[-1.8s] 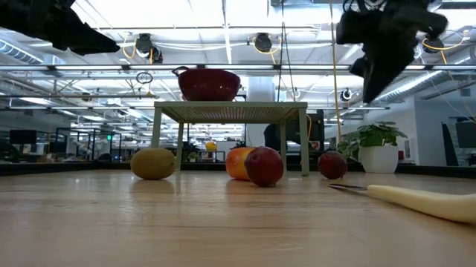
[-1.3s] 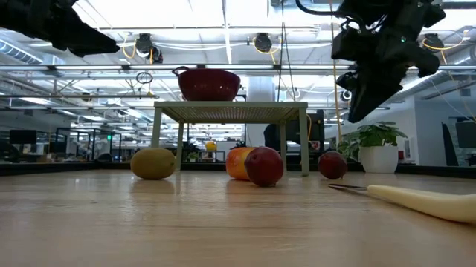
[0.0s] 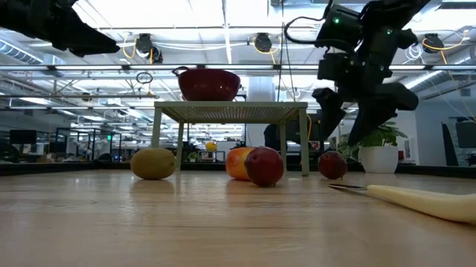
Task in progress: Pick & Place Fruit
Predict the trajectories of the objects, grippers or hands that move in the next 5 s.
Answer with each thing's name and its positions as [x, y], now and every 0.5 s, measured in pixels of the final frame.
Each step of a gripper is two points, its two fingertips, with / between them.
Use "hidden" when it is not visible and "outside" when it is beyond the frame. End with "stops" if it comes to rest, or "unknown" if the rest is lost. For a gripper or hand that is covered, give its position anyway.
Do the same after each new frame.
small dark red plum: [332, 165] [332, 165] [332, 165] [332, 165] [331, 165] [327, 148] [297, 97] [267, 23] hidden hidden hidden
robot's right gripper: [347, 147]/[322, 141] [345, 163]/[319, 155] [342, 173]/[315, 163] [339, 172]/[318, 164] [337, 171]/[321, 165] [332, 153]/[316, 147] [295, 97]/[289, 96] [258, 3]/[258, 22] outside outside outside

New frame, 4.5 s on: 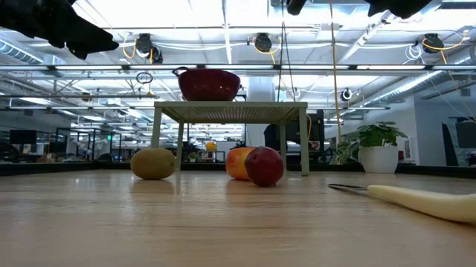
small dark red plum: hidden hidden hidden hidden hidden hidden [237, 15] [222, 42] [218, 59] [218, 68] [219, 71]
robot's right gripper: outside outside outside outside outside outside [235, 5]/[235, 19] [217, 33]/[219, 45] [214, 54]/[218, 64] [214, 62]/[218, 71] [214, 61]/[217, 71]

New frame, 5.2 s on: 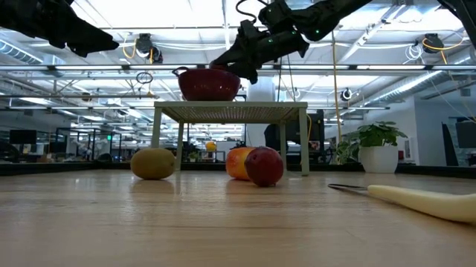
robot's left gripper: [120, 46]/[114, 39] [120, 46]/[114, 39] [120, 46]/[114, 39] [120, 45]/[114, 38] [120, 44]/[114, 37] [125, 25]/[121, 16] [144, 43]/[141, 34] [154, 66]/[150, 57] [161, 105]/[154, 99] [160, 128]/[149, 126] [161, 127]/[152, 124]
robot's right gripper: [214, 62]/[217, 72] [215, 63]/[218, 75] [217, 46]/[220, 59] [236, 19]/[237, 29] [265, 17]/[265, 18] [304, 11]/[304, 11] [321, 25]/[321, 25] [323, 26]/[323, 26] [324, 20]/[324, 20] stops

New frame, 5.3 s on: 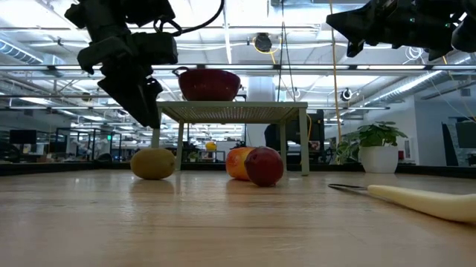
robot's left gripper: [162, 128]/[152, 124] [172, 125]/[159, 120] [171, 128]/[157, 124] [171, 147]/[158, 148] [167, 157]/[152, 158] [163, 169]/[148, 173] [162, 169]/[151, 172] stops
robot's right gripper: [325, 19]/[325, 19] [325, 19]/[325, 19] [324, 20]/[324, 20] [324, 21]/[324, 21] [327, 35]/[327, 35] [334, 48]/[334, 48] [338, 54]/[338, 54] [347, 48]/[347, 48] [347, 47]/[347, 47] [345, 60]/[345, 60] [360, 60]/[360, 60]

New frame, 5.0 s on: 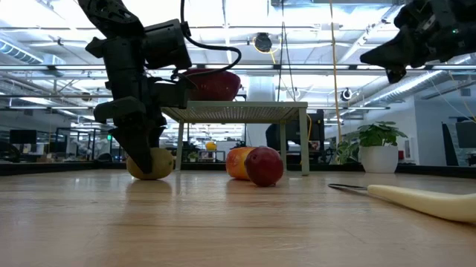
yellow-brown kiwi: [150, 163] [150, 163] [156, 139] [159, 95] [162, 49] [177, 8] hidden hidden hidden hidden hidden
robot's left gripper: [160, 169]/[153, 171] [160, 169]/[154, 172] [166, 151]/[162, 151] [166, 106]/[161, 101] [161, 64]/[157, 52] [182, 21]/[179, 5] outside outside outside outside outside
robot's right gripper: [359, 60]/[359, 60] [369, 75]/[369, 75] [371, 82]/[371, 82] [371, 84]/[371, 84] [371, 84]/[371, 84] [370, 83]/[370, 83] [370, 83]/[370, 83] [368, 76]/[368, 76] [368, 73]/[368, 73] stops

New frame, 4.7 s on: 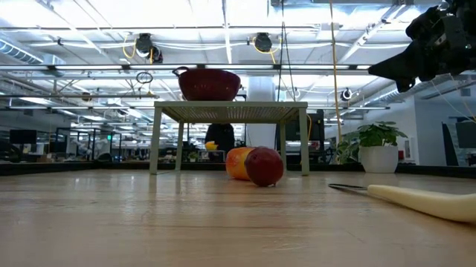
yellow-brown kiwi: hidden hidden hidden hidden hidden hidden [203, 36] [192, 57] [202, 62] hidden hidden
robot's left gripper: outside outside outside outside outside outside [199, 46]/[213, 39] [188, 62]/[201, 60] [204, 70]/[215, 68] [204, 80]/[214, 78] [203, 81]/[213, 79]

